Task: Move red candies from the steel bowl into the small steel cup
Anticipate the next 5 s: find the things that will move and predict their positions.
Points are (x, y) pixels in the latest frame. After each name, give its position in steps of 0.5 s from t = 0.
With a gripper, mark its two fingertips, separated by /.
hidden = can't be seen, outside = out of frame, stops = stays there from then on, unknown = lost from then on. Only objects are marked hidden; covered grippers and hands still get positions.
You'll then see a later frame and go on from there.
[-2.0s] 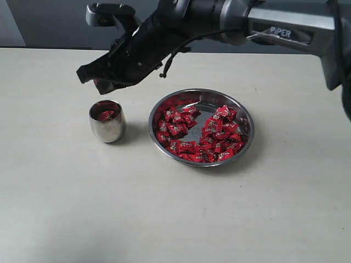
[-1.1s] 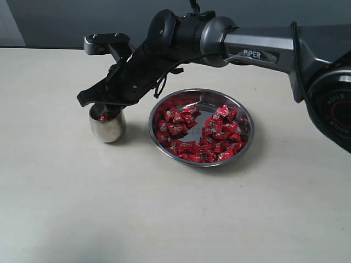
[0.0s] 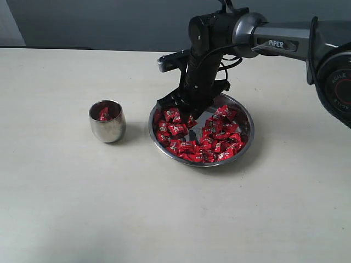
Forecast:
red wrapped candy: (189, 120) (189, 120) (188, 109) (133, 95) (97, 95) (107, 109) (111, 115) stops
robot's right gripper: (179, 123)/(191, 119) (185, 124)/(193, 121) (188, 116)/(188, 116) (132, 91)/(132, 91) (93, 97)/(93, 96) (95, 103)/(106, 100) (170, 117)/(180, 112) (163, 136)/(176, 131) (167, 132)/(178, 128) (173, 124)/(173, 124) (171, 123)/(183, 117)

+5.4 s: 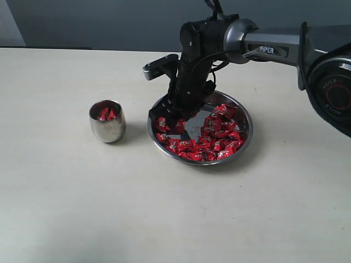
red wrapped candy: (162, 124) (163, 124) (166, 111) (139, 94) (109, 93) (104, 108) (106, 112) stops
red wrapped candy: hidden hidden (167, 117) (167, 117) (167, 117) (167, 117) (167, 117) (167, 117) (166, 118) (164, 118) (130, 104)
robot's right gripper: (166, 130)/(181, 122) (170, 131)/(177, 128) (171, 120)/(172, 120) (152, 94)/(153, 93) (100, 92)/(100, 92) (93, 104)/(108, 101) (160, 103)/(173, 96) (160, 118)/(173, 113) (157, 124)/(170, 119) (163, 122)/(163, 122) (142, 91)/(143, 91)

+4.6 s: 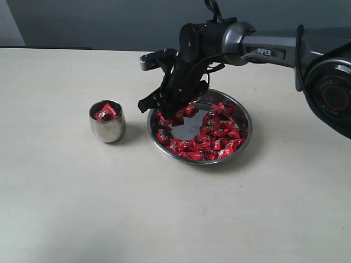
red wrapped candy: (164, 117) (121, 101) (102, 102) (98, 109) (95, 112) stops
red wrapped candy: (186, 145) (186, 145) (186, 145) (186, 145) (186, 145) (186, 145) (186, 145) (186, 146) (185, 147) (181, 141) (180, 132)
robot's right gripper: (163, 120)/(163, 120) (124, 93)/(124, 93) (98, 102)/(99, 102) (95, 106)/(106, 103) (103, 83)/(115, 78) (140, 79)/(150, 75) (177, 116)/(187, 113) (175, 135)/(187, 132) (174, 150)/(188, 145) (178, 144)/(182, 143) (179, 138)/(179, 138)

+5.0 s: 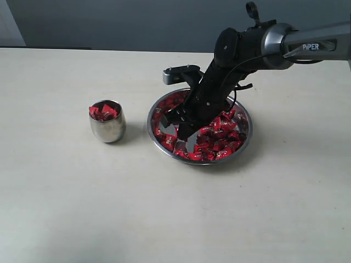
red wrapped candy: (180, 132) (163, 103) (119, 103) (105, 105) (109, 107) (111, 108) (113, 109) stops
robot's right gripper: (179, 138)/(179, 138) (162, 107)/(162, 107) (103, 94)/(104, 94) (104, 104)/(104, 104) (101, 105)/(107, 103) (100, 105)/(109, 102) (116, 68)/(125, 64) (149, 62)/(158, 60) (240, 39)/(251, 38) (272, 82)/(272, 82) (265, 91)/(265, 91)

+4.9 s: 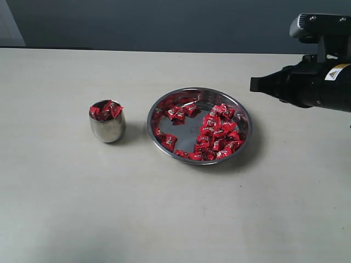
robot's right gripper: (271, 81)/(271, 81) (227, 126)/(237, 124) (212, 131)/(226, 128) (227, 130)/(241, 128) (227, 134)/(240, 132) (231, 126)/(231, 126) (182, 98)/(182, 98) (116, 87)/(116, 87) (100, 105)/(100, 105) (99, 105)/(100, 105) (96, 106)/(103, 103)

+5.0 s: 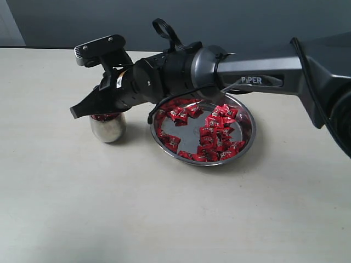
robot's right gripper: (96, 106)/(103, 103) (102, 75)/(108, 72) (178, 49)/(178, 49) (242, 54)/(242, 54) (240, 89)/(240, 89) (240, 88)/(240, 88) (275, 73)/(275, 73) outside outside outside outside

